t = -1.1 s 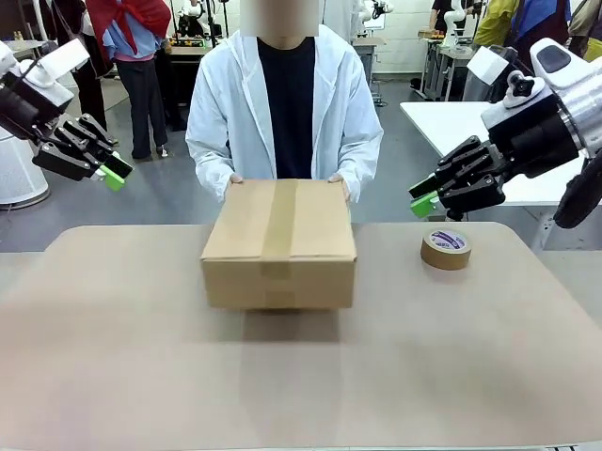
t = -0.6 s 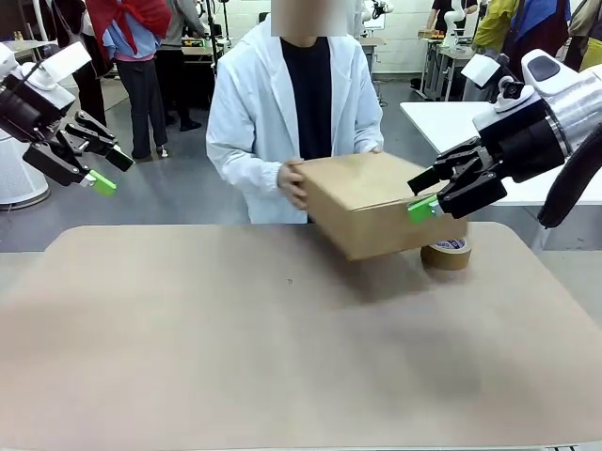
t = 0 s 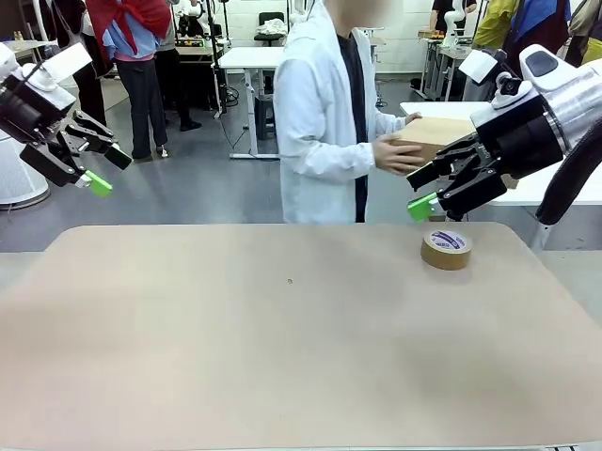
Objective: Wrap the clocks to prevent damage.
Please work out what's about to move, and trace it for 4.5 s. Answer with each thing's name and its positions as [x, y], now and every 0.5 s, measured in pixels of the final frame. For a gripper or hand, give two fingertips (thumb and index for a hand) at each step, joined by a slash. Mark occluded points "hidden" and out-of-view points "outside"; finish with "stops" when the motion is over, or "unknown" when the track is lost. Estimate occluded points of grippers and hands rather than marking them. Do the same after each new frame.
taped cardboard box: [451, 155] [489, 141] [506, 144] [522, 148] [535, 150] stops
hand on the left: [400, 136]/[421, 148] [447, 130]/[465, 138] [468, 135]/[486, 146] [489, 141]/[508, 153] [506, 146]/[525, 159] stops
hand on the right: [420, 116]/[425, 124] [428, 111]/[434, 122] [444, 116]/[449, 127] [461, 121]/[464, 132] [474, 125]/[476, 135] [473, 126]/[475, 135] [473, 126]/[475, 135] [473, 126]/[475, 136] [472, 127]/[474, 137] outside
robot's left gripper: [109, 192]/[129, 166] [108, 192]/[129, 166] [100, 179]/[116, 155] [100, 166]/[117, 150] [23, 141]/[47, 119] outside/[8, 136] outside stops
robot's right gripper: [411, 186]/[411, 213] [411, 185]/[411, 213] [447, 141]/[450, 161] [505, 144]/[552, 153] [583, 148]/outside outside outside stops

